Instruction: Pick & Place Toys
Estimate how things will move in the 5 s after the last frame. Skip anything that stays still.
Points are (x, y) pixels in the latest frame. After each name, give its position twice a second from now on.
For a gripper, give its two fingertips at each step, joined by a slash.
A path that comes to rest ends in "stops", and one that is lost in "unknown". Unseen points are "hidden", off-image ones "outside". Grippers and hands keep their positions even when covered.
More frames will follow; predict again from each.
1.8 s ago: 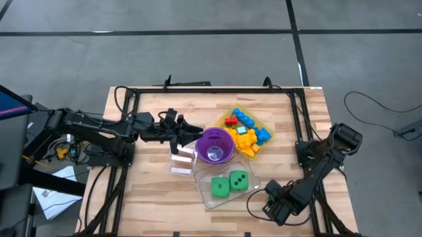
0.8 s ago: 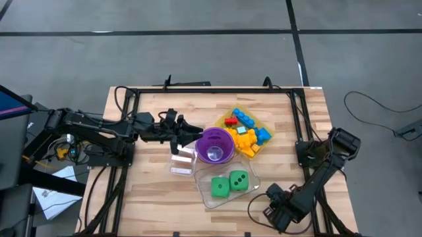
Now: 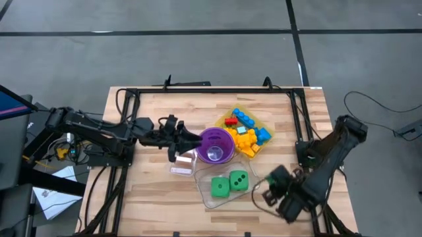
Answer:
green toy brick: (271, 180) (262, 135) (243, 120) (240, 122) (240, 123) (241, 124) (241, 125) stops
robot's left gripper: (203, 138)/(202, 143) (202, 143)/(202, 149) (199, 147)/(198, 153) (187, 125)/(188, 131) (187, 123)/(188, 129) (187, 122)/(188, 128) (187, 122)/(188, 128) (187, 122)/(188, 128) (186, 123)/(187, 128) (179, 136)/(179, 136) (161, 136)/(161, 136)
robot's right gripper: (271, 187)/(276, 184) (261, 144)/(266, 141) (247, 120)/(252, 118) (241, 126)/(244, 121) (244, 131)/(246, 127) (243, 129)/(245, 124) (242, 129)/(244, 124) (241, 130)/(245, 123) (256, 113)/(260, 107) (257, 115)/(262, 112) (257, 123)/(261, 120)

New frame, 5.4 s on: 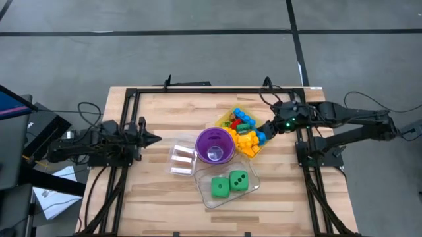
robot's left gripper: (162, 139)/(162, 139) (166, 138)/(166, 138) (166, 138)/(166, 138) (168, 140)/(168, 140) (170, 141)/(170, 142) (170, 131)/(170, 132) stops
robot's right gripper: (257, 128)/(261, 126) (258, 135)/(261, 132) (259, 137)/(262, 134) (236, 126)/(239, 123) (214, 105)/(215, 101) (216, 121)/(216, 119) (234, 146)/(234, 146) (254, 148)/(254, 148) (260, 146)/(260, 146) (265, 141)/(265, 141) (264, 142)/(264, 142)

